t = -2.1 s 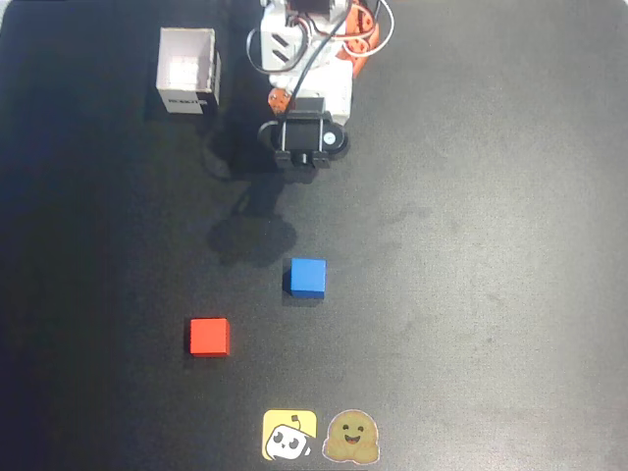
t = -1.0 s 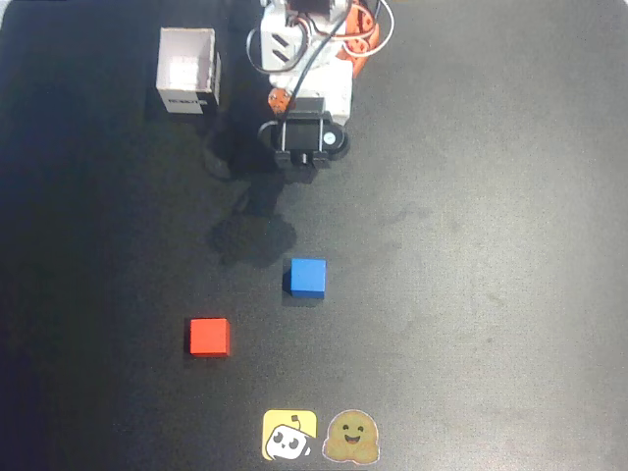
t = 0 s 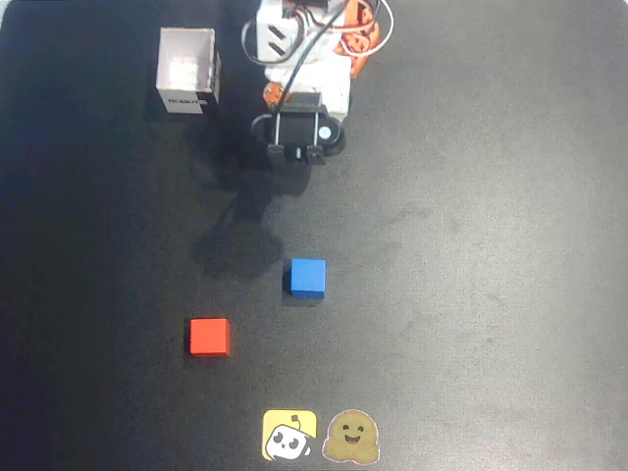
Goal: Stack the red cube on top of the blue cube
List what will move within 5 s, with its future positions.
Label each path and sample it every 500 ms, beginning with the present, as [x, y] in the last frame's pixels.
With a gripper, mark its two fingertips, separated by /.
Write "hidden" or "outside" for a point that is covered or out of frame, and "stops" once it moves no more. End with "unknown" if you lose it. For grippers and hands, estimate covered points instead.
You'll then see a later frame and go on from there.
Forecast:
red cube: [210, 338] [210, 338] [210, 338] [210, 338] [210, 338] [210, 338] [210, 338] [210, 338] [210, 334] [209, 324] [209, 314]
gripper: [304, 161]/[304, 161] [296, 212]/[296, 211] [243, 263]/[243, 263] [204, 261]/[204, 260] [203, 287]/[203, 287] [191, 346]/[191, 346] [208, 359]/[217, 331] [223, 355]/[231, 322] [224, 351]/[231, 323] [219, 347]/[224, 327] [221, 329]/[226, 308]

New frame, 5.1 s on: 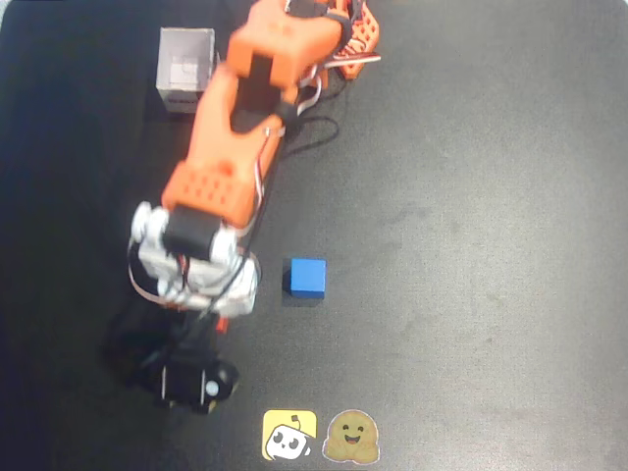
red cube: [209, 312] [248, 246] [300, 221] [313, 232] [301, 246] [300, 255] [305, 259] [306, 263] stops
gripper: [220, 319]/[225, 298] [256, 242]/[259, 221] [306, 236]/[309, 215] [339, 258]/[341, 237] [313, 266]/[316, 246] [311, 269]/[314, 250] [316, 269]/[318, 250] [318, 270]/[320, 251] [320, 273]/[324, 239] [318, 269]/[320, 246] [316, 199]/[316, 199]

